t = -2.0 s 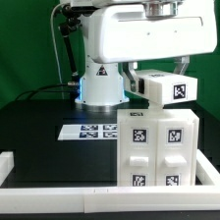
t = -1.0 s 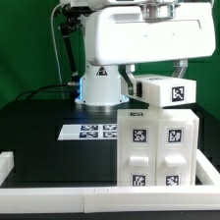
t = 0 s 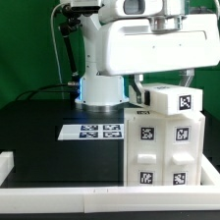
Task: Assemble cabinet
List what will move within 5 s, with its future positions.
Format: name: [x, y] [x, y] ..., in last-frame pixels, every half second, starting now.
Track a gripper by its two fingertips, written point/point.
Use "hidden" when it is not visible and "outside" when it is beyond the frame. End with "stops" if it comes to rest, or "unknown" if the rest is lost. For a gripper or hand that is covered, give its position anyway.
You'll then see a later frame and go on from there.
white cabinet top block: [165, 99] [165, 99] [165, 99] [166, 99] [168, 99] [172, 98] [176, 97] [176, 97] [174, 98] [174, 100] [174, 100]
white two-door cabinet body: [164, 153] [163, 153] [164, 153] [166, 153] [171, 153] [174, 152] stops
robot gripper: [147, 104]/[181, 100] [147, 105]/[180, 100] [147, 105]/[181, 100] [145, 104]/[185, 101] [148, 103]/[190, 102] [156, 102]/[188, 103] [163, 100]/[184, 103] [170, 99]/[178, 105] [177, 98]/[170, 107] [185, 86]/[173, 92] [180, 81]/[182, 83]

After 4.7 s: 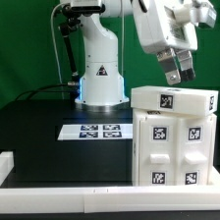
robot gripper: [188, 80]/[175, 84] [174, 81]/[186, 83] [164, 84]/[195, 80] [154, 86]/[204, 77] [152, 91]/[204, 81] [156, 98]/[197, 89] [159, 104]/[192, 95] [160, 104]/[188, 94] [155, 103]/[192, 95] [152, 103]/[194, 95] [153, 102]/[192, 95]

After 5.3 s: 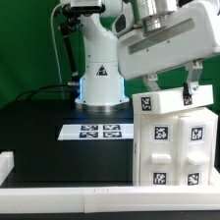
white cabinet top block: [173, 100] [173, 99] [171, 100] [170, 102] stops
white two-door cabinet body: [175, 153] [170, 153] [168, 152] [167, 153] stops
robot gripper: [157, 102]/[189, 95] [165, 99]/[176, 96] [171, 97]/[169, 98] [177, 96]/[163, 100] [177, 92]/[163, 89] [175, 89]/[158, 82] [162, 87]/[174, 72] [151, 87]/[189, 65] [142, 86]/[199, 66] [137, 78]/[198, 66] [138, 78]/[187, 74]

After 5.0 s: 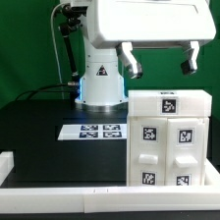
white cabinet top block: [169, 103] [169, 103] [169, 103] [169, 103] [168, 103] [166, 102] [168, 103] [174, 103] [174, 103] [173, 101] [173, 101]
white two-door cabinet body: [167, 154] [167, 154] [167, 154] [167, 154] [166, 153] [165, 153] [166, 153] [170, 152] [170, 152] [174, 151] [174, 151]
robot gripper: [138, 78]/[187, 74] [159, 73]/[177, 81] [164, 87]/[169, 89] [166, 99]/[164, 96] [164, 103]/[166, 99] [162, 108]/[169, 102] [156, 109]/[178, 104] [154, 108]/[189, 105] [151, 107]/[194, 106] [153, 104]/[192, 106] [159, 103]/[186, 107]

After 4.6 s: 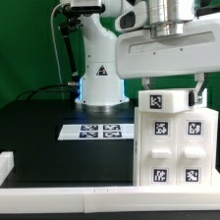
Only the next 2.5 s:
white two-door cabinet body: [175, 151] [174, 151] [172, 150] [169, 151] [168, 153] [168, 153]
robot gripper: [154, 104]/[192, 106] [160, 103]/[184, 107] [169, 103]/[177, 109] [173, 102]/[175, 109] [174, 98]/[179, 105] [177, 94]/[183, 100]

